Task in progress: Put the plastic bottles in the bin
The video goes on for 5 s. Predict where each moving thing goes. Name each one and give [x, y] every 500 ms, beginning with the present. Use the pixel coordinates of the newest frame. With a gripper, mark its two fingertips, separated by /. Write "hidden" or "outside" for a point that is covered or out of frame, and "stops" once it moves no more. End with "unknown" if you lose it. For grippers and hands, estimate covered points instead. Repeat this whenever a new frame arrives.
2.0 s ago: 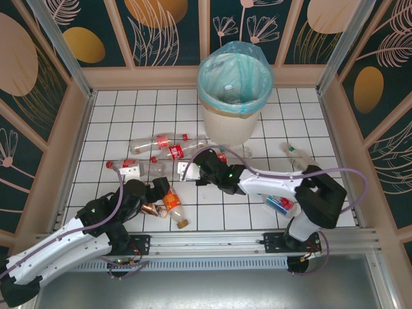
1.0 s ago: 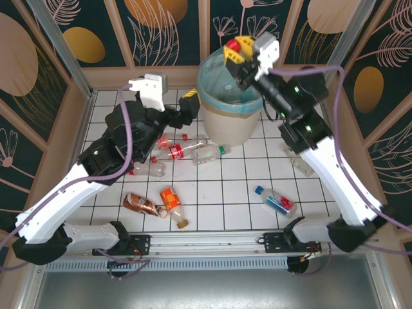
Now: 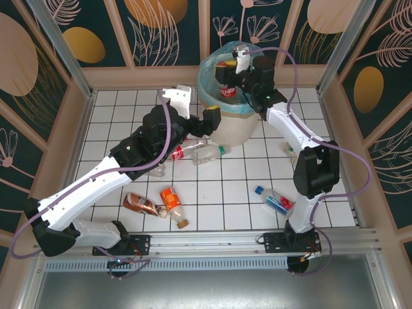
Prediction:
clear cola bottle with red label: [228, 91] [218, 91] [217, 89] [218, 91] stops
robot's left gripper: [191, 100]/[217, 106] [191, 102]/[217, 108] [168, 108]/[194, 111] [145, 111]/[172, 111] [150, 112]/[177, 112] [151, 119]/[177, 120] [145, 160]/[168, 159] [134, 173]/[156, 168] [111, 173]/[131, 164] [103, 177]/[121, 167] [102, 177]/[121, 167]
robot's right gripper: [216, 67]/[224, 64] [215, 69]/[224, 65] [199, 62]/[208, 56] [195, 68]/[201, 64] [209, 74]/[216, 70] [207, 88]/[216, 81] [199, 194]/[206, 185] [186, 195]/[197, 185] [142, 169]/[150, 157] [133, 176]/[139, 164] [138, 182]/[144, 168]

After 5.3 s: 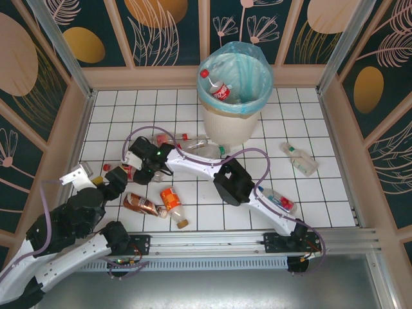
clear cola bottle with red label: [134, 173] [175, 108] [217, 44] [233, 60] [235, 82] [236, 86] stops
robot's left gripper: [102, 176]/[120, 167] [74, 148]/[95, 138] [160, 117]/[186, 122] [179, 111]/[203, 116] [177, 112]/[202, 116] [175, 113]/[200, 117] [141, 142]/[165, 140] [117, 166]/[140, 159] [109, 172]/[130, 164] stops
robot's right gripper: [139, 179]/[143, 169] [132, 141]/[138, 131] [217, 64]/[226, 59] [235, 69]/[250, 63] [239, 67]/[255, 60] [235, 71]/[249, 66] [189, 127]/[200, 112] [163, 155]/[169, 140] [151, 164]/[154, 148] [157, 166]/[158, 152] [155, 162]/[155, 156]

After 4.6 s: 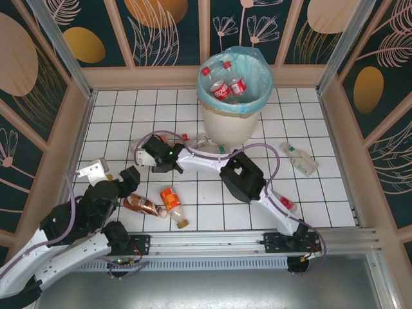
clear cola bottle with red label: [182, 149] [181, 150] hidden [237, 59] [240, 77] [243, 95] [246, 92] stops
robot's left gripper: [112, 175]/[133, 167] [109, 171]/[129, 163] [105, 130]/[133, 126] [175, 79]/[203, 90] [221, 94]/[243, 105] [215, 98]/[238, 108] [196, 101]/[221, 110] [176, 149]/[191, 169] [170, 171]/[193, 173] [161, 192]/[179, 181] [160, 200]/[176, 189]
robot's right gripper: [157, 165]/[158, 153] [153, 160]/[153, 153] [145, 115]/[149, 106] [227, 30]/[235, 23] [238, 54]/[244, 53] [236, 76]/[244, 74] [241, 58]/[259, 55] [254, 106]/[271, 99] [252, 143]/[266, 138] [251, 146]/[265, 141] [248, 152]/[262, 147]

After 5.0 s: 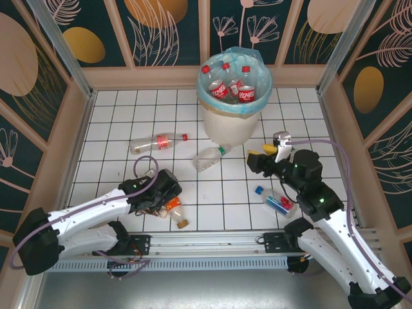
orange-label bottle: [174, 207] [182, 203] [186, 161] [207, 59] hidden hidden [236, 89] stops
brown coffee bottle: [144, 205] [151, 198] [160, 190] [167, 185] [160, 191] [154, 196] [149, 201] [144, 207] [142, 211] [142, 205] [142, 199]
robot's left gripper: [160, 200]/[176, 189] [172, 194]/[182, 189] [177, 154]/[188, 150] [190, 44]/[206, 41] [227, 52]/[241, 53] [226, 60]/[250, 62] [224, 58]/[246, 59] [182, 67]/[205, 66] [135, 139]/[155, 133] [101, 153]/[121, 143] [94, 158]/[114, 148]
robot's right gripper: [248, 152]/[262, 147] [245, 152]/[259, 146] [238, 160]/[247, 149] [240, 118]/[254, 110] [256, 95]/[273, 93] [261, 98]/[279, 96] [260, 100]/[278, 98] [221, 130]/[234, 122] [154, 204]/[164, 186] [129, 214]/[137, 196] [136, 207]/[144, 193]

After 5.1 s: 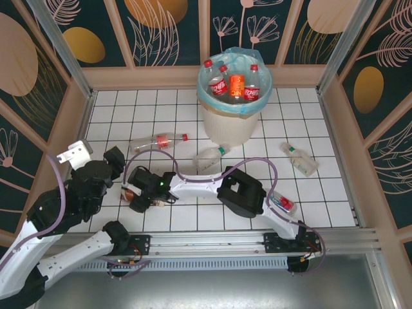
brown coffee bottle: [142, 198] [156, 140] [217, 66] [222, 75] hidden hidden hidden hidden hidden hidden hidden
robot's left gripper: [93, 159]/[114, 149] [101, 131]/[124, 129] [184, 101]/[204, 109] [188, 102]/[209, 109] [184, 102]/[204, 108] [223, 127]/[238, 141] [248, 152]/[259, 167] [259, 171]/[264, 189] [267, 180]/[264, 196] [262, 189]/[259, 201] [266, 190]/[264, 200]
robot's right gripper: [135, 204]/[142, 192] [146, 148]/[155, 138] [212, 59]/[223, 54] [211, 74]/[224, 68] [213, 71]/[224, 66] [267, 89]/[282, 87] [284, 143]/[302, 151] [276, 150]/[289, 159] [280, 143]/[293, 150] stops

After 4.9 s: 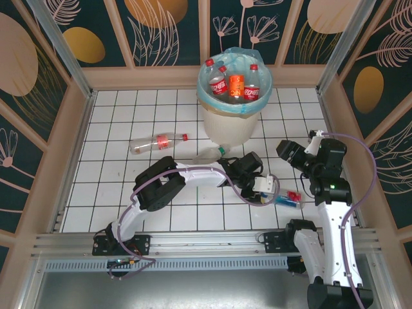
blue-capped water bottle: [283, 198] [284, 195] [285, 184] [283, 141] [258, 76] [242, 79] [240, 96] stops
robot's left gripper: [265, 189]/[263, 201] [267, 190]/[266, 197] [265, 185]/[265, 191] [261, 153]/[263, 159] [233, 83]/[239, 86] [224, 82]/[239, 88] [219, 80]/[236, 86] [211, 76]/[228, 82] [198, 119]/[212, 129] [198, 147]/[209, 162] [235, 169]/[236, 192]
robot's right gripper: [280, 144]/[292, 150] [280, 146]/[291, 152] [282, 143]/[294, 149] [311, 116]/[328, 120] [319, 116]/[337, 119] [316, 117]/[334, 121] [308, 118]/[325, 121] [294, 117]/[309, 122] [298, 139]/[318, 150] [313, 140]/[322, 161] [316, 147]/[315, 170]

